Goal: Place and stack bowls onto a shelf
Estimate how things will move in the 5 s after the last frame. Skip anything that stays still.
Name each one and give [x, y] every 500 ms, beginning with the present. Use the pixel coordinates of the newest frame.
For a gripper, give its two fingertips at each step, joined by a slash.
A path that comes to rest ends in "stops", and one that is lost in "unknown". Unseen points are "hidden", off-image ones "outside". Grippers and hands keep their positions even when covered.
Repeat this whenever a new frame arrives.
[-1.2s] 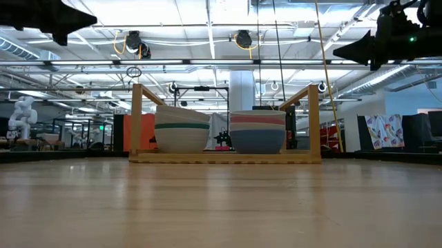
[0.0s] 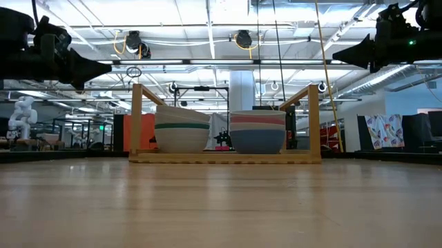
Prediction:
robot's left gripper: [113, 69]/[112, 69] [113, 77]/[112, 77] [113, 79]/[113, 79] [108, 70]/[107, 70] [101, 64]/[100, 63] stops
robot's right gripper: [336, 56]/[336, 56] [333, 78]/[333, 78] [332, 81]/[332, 81] [335, 84]/[335, 84] [338, 81]/[338, 81] stops

